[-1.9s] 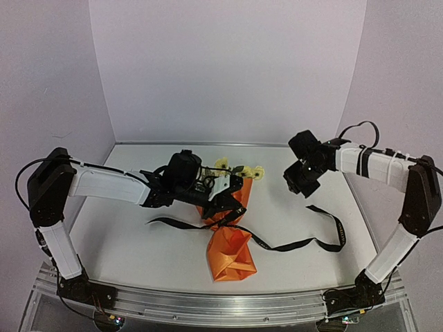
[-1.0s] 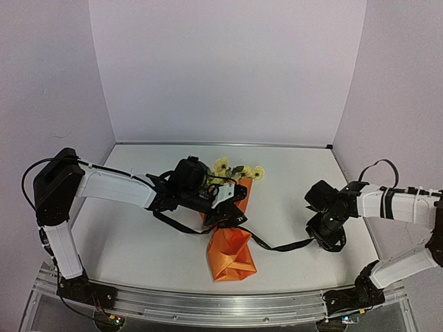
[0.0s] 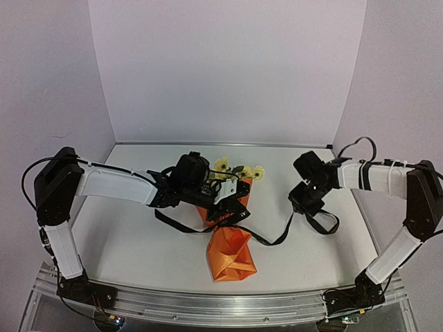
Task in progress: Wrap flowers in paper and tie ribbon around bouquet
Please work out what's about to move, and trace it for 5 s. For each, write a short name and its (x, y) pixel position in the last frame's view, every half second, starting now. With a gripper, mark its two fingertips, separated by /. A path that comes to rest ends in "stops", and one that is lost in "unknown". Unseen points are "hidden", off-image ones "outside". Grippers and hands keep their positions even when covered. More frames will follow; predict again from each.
black printed ribbon: (246, 227) (241, 215) (236, 206) (234, 209) (232, 212) (233, 216) (233, 218) (226, 219) stops
robot's left gripper: (245, 210)/(245, 211) (250, 217)/(249, 217) (257, 212)/(256, 225) (243, 189)/(246, 208) (244, 198)/(245, 208) (251, 217)/(250, 231) (238, 196)/(240, 210) (223, 171)/(226, 185) (237, 183)/(239, 197) (242, 188)/(243, 201) (245, 192)/(245, 195)
robot's right gripper: (295, 210)/(296, 210) (265, 166)/(265, 166) (251, 150)/(251, 151) (245, 153)/(245, 153) (243, 158)/(243, 158) (248, 168)/(248, 169) (247, 169)/(247, 169) (228, 173)/(228, 173) (231, 172)/(231, 172) (232, 173)/(233, 173) (235, 176)/(236, 177)

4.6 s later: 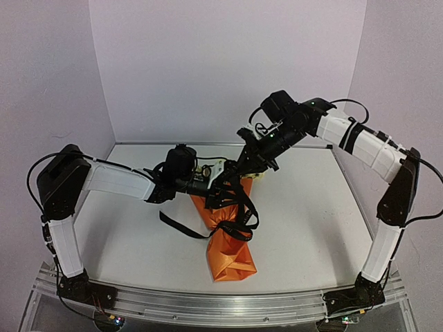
black printed ribbon: (226, 221) (224, 219) (222, 218) (217, 217) (208, 216) (200, 214) (220, 219) (219, 214) (219, 209) (219, 206) (221, 212)
robot's left gripper: (242, 188)/(243, 201) (245, 193)/(245, 193) (226, 168)/(226, 169) (194, 171)/(194, 171) (182, 175)/(182, 176) (187, 189)/(187, 190) (240, 182)/(240, 182) (220, 174)/(220, 173) (228, 140)/(228, 139) (216, 144)/(216, 144) (261, 158)/(262, 158)
robot's right gripper: (233, 174)/(233, 174) (236, 176)/(236, 176) (244, 178)/(256, 183) (246, 230)/(263, 228) (243, 235)/(251, 232) (244, 221)/(244, 220) (237, 204)/(238, 204) (235, 203)/(235, 203) (235, 204)/(236, 204) (237, 203)/(237, 203) (235, 196)/(235, 196)

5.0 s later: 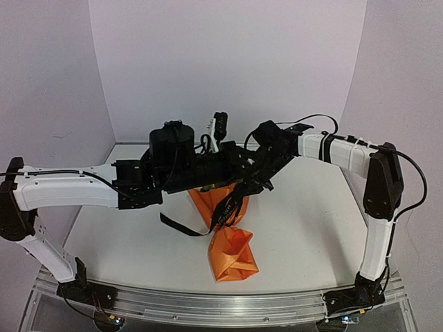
flower bouquet in orange paper: (226, 221) (227, 221) (227, 221) (229, 221) (234, 221) (244, 222) (235, 225) (238, 225) (231, 224) (224, 224) (218, 223)
black printed ribbon: (221, 212) (226, 216) (231, 221) (232, 226) (230, 229) (237, 229) (230, 235) (230, 234) (222, 234) (214, 235) (207, 235)
robot's left gripper: (261, 158)/(262, 158) (264, 165)/(264, 165) (245, 212)/(246, 212) (221, 211)/(230, 212) (208, 188)/(214, 193) (230, 205)/(232, 217) (238, 209)/(239, 216) (227, 218)/(227, 218) (214, 204)/(214, 204) (209, 206)/(209, 207) (206, 207)/(206, 207)
robot's right gripper: (235, 196)/(235, 196) (235, 196)/(235, 196) (242, 207)/(242, 207) (250, 217)/(250, 217) (251, 218)/(252, 218) (241, 208)/(242, 208) (238, 211)/(239, 211) (251, 228)/(267, 222) (261, 254)/(277, 246) (241, 243)/(255, 233) (214, 245)/(224, 232)

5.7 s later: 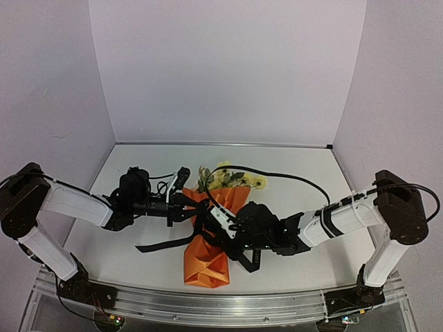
robot's right gripper: (214, 241)/(215, 240) (226, 230)/(226, 230) (242, 254)/(252, 241) (231, 257)/(239, 245) (227, 258)/(235, 246) (222, 256)/(229, 246) (220, 261)/(227, 251) (222, 254)/(231, 242) (218, 255)/(228, 243) (217, 258)/(227, 247) (219, 258)/(227, 251)

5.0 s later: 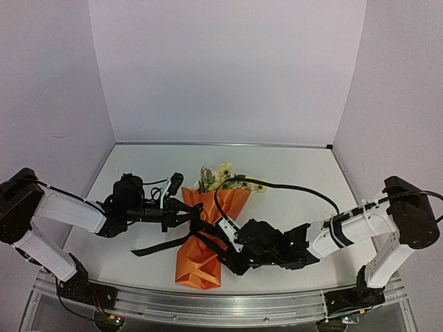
flower bouquet in orange paper: (211, 224) (211, 225) (211, 225) (212, 228) (213, 231) (214, 233) stops
black printed ribbon: (198, 233) (200, 234) (201, 235) (204, 239) (207, 243) (210, 248) (210, 249) (210, 249) (210, 248) (210, 246) (210, 245)
robot's left gripper: (198, 212)/(198, 212) (198, 211)/(198, 211) (202, 217)/(202, 217) (203, 226)/(203, 226) (211, 243)/(212, 246) (210, 255)/(210, 269) (203, 222)/(206, 235) (209, 219)/(212, 226) (206, 229)/(208, 236) (206, 232)/(208, 237) (209, 226)/(209, 226)
robot's right gripper: (219, 258)/(227, 251) (231, 256)/(231, 255) (228, 236)/(228, 235) (220, 241)/(221, 241) (223, 241)/(223, 241) (232, 244)/(232, 244) (237, 248)/(237, 248) (238, 252)/(238, 252) (238, 251)/(239, 251) (238, 249)/(239, 249) (231, 246)/(231, 246)

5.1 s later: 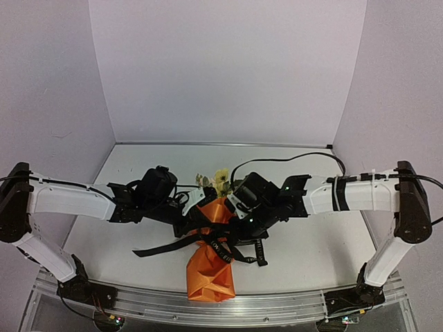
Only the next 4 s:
robot's left gripper: (209, 224)/(210, 224) (209, 225)/(209, 225) (209, 227)/(209, 227) (207, 234)/(208, 237) (206, 224)/(209, 235) (199, 206)/(203, 214) (204, 216)/(207, 223) (205, 222)/(208, 229) (207, 222)/(210, 229)
robot's right gripper: (229, 244)/(229, 244) (222, 241)/(222, 241) (225, 237)/(225, 237) (222, 234)/(223, 234) (221, 234)/(221, 234) stops

